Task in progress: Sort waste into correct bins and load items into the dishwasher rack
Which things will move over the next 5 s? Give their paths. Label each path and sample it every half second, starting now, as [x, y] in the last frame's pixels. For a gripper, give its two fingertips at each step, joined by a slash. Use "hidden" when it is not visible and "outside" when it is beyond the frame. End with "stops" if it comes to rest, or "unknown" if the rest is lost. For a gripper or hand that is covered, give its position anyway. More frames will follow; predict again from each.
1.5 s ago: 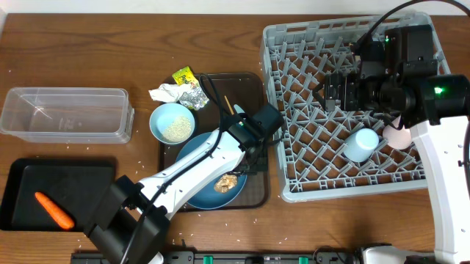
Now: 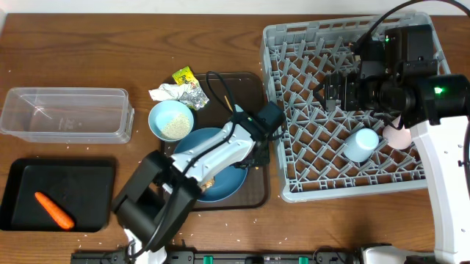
dark blue plate: [210, 164] [206, 158] [202, 151] [198, 144] [76, 143] [44, 158] [48, 139] [59, 120] [51, 149] [38, 158] [26, 175]
brown food piece: [205, 183] hidden hidden hidden hidden hidden hidden hidden [75, 176] hidden hidden
robot's left gripper: [244, 162]/[254, 162] [240, 159]/[241, 159] [251, 159]/[252, 159] [230, 133]/[231, 133] [112, 117]/[113, 117] [66, 127]/[67, 127] [78, 119]/[79, 118] [89, 109]/[90, 109] [77, 129]/[78, 128] [66, 133]/[66, 133] [36, 138]/[37, 137]
robot's right gripper: [316, 92]/[354, 91] [316, 93]/[354, 92] [316, 93]/[354, 92] [316, 93]/[354, 92] [316, 95]/[354, 94] [317, 98]/[355, 96] [317, 99]/[355, 97] stops

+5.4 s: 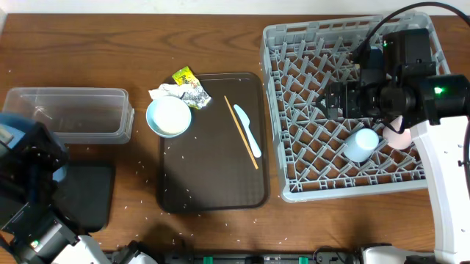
dark blue plate: [26, 149] [43, 144] [53, 132] [80, 109] [142, 70] [256, 35] [288, 39] [301, 44] [307, 48] [315, 50] [321, 52]
robot's left gripper: [41, 123]/[42, 122] [56, 127]/[57, 127] [68, 124]/[69, 124] [93, 115]/[94, 115] [155, 77]/[155, 77] [263, 45]/[264, 46] [309, 35]/[309, 36] [299, 37]/[299, 37] [307, 39]/[308, 39] [325, 34]/[325, 34] [326, 43]/[326, 43]
robot's right gripper: [319, 102]/[357, 100] [319, 102]/[357, 100] [319, 102]/[357, 100] [319, 101]/[357, 100] [345, 88]/[384, 96] [408, 88]/[445, 113] [408, 93]/[445, 118] stops

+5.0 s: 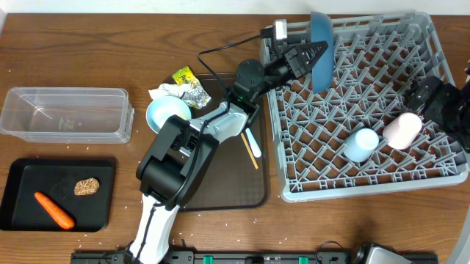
dark blue plate: [321, 52] [317, 51] [316, 51] [306, 64] [297, 77] [293, 82] stops
light blue bowl: [169, 117] [169, 117] [169, 117] [169, 117] [169, 117] [169, 117] [169, 117] [169, 117] [168, 117] [163, 120] [157, 122]
white rice: [172, 119] [172, 119] [172, 119] hidden hidden hidden [172, 119] [172, 119] hidden hidden [159, 130]
robot's left gripper: [326, 43]/[326, 43] [321, 51]/[328, 48] [309, 57]/[322, 53] [289, 57]/[306, 50] [259, 57]/[287, 55] [206, 67]/[242, 71] [173, 100]/[201, 102] [182, 119]/[198, 122] [185, 122]/[190, 123] [193, 117]/[194, 117] [189, 113]/[190, 113]
robot's right gripper: [409, 95]/[446, 120] [408, 95]/[446, 121] [408, 96]/[446, 121] [408, 96]/[446, 121] [408, 96]/[446, 121] [408, 96]/[446, 121] [407, 98]/[444, 124] [405, 103]/[442, 128] stops

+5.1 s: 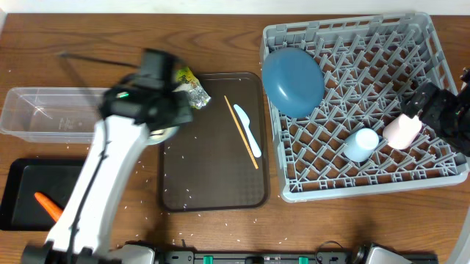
light blue bowl: [156, 122] [89, 159] [58, 180] [54, 183] [54, 182] [54, 181] [54, 181] [53, 180] [52, 182] stops
brown food piece: hidden [86, 190] [83, 203] stops
white rice: [159, 130] [91, 165] [65, 186] hidden [60, 188] [60, 188] [61, 188] [61, 188] [59, 189] stops
orange carrot: [54, 210] hidden [55, 212] [54, 213] [54, 213] hidden hidden hidden [48, 219] [48, 219] hidden
robot's left gripper: [175, 113]/[176, 113] [101, 138]/[102, 136] [80, 154]/[81, 153] [68, 170]/[71, 163] [72, 181]/[77, 173] [52, 174]/[61, 167] [61, 182]/[74, 175] [66, 186]/[78, 181] [72, 185]/[77, 183] [73, 183]/[74, 182] [71, 179]/[72, 178]
robot's right gripper: [405, 103]/[442, 128] [405, 102]/[443, 127] [405, 102]/[443, 127] [405, 103]/[442, 128] [405, 103]/[442, 128] [405, 92]/[440, 117] [408, 78]/[443, 102] [410, 73]/[445, 97] stops

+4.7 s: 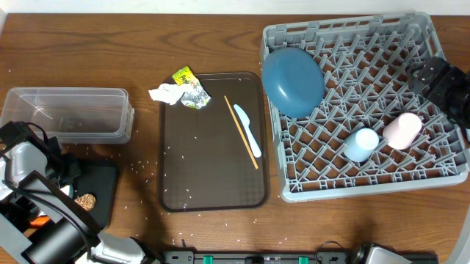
light blue bowl: [51, 183] [50, 185] [50, 186] [50, 187] [51, 183] [48, 185] [45, 187] [50, 176] [55, 161] [50, 175] [51, 180]
white rice: [58, 190] [58, 190] [57, 190] [57, 190] [59, 189] [56, 190] [53, 191] [56, 183] [62, 177] [65, 197] [69, 203]
robot's left gripper: [71, 180]/[72, 180] [72, 180]/[73, 180] [48, 160]/[49, 160] [62, 180]/[75, 171] [71, 182]/[78, 178] [69, 181]/[70, 180] [66, 187]/[67, 187] [74, 145]/[75, 145] [62, 146]/[62, 146] [62, 167]/[62, 166] [56, 171]/[56, 171]

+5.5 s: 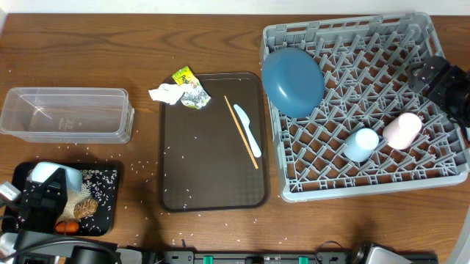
light blue bowl: [55, 178] [62, 174] [61, 171] [71, 165] [117, 119] [213, 102] [281, 114] [311, 121] [314, 125] [323, 135] [329, 140]
robot's left gripper: [62, 169]/[62, 169] [71, 165]/[71, 165] [69, 163]/[69, 163] [73, 161]/[73, 161] [108, 119]/[108, 119] [238, 114]/[238, 115] [305, 125]/[305, 126] [322, 129]/[322, 129] [323, 132]/[323, 132] [322, 132]/[325, 136] [321, 131]/[326, 138]
robot's right gripper: [411, 70]/[446, 94] [411, 70]/[446, 94] [411, 70]/[446, 94] [411, 70]/[446, 93] [410, 69]/[445, 93] [409, 72]/[443, 96] [406, 77]/[440, 102] [403, 83]/[438, 107] [402, 86]/[437, 109] [401, 89]/[435, 112] [400, 89]/[435, 113]

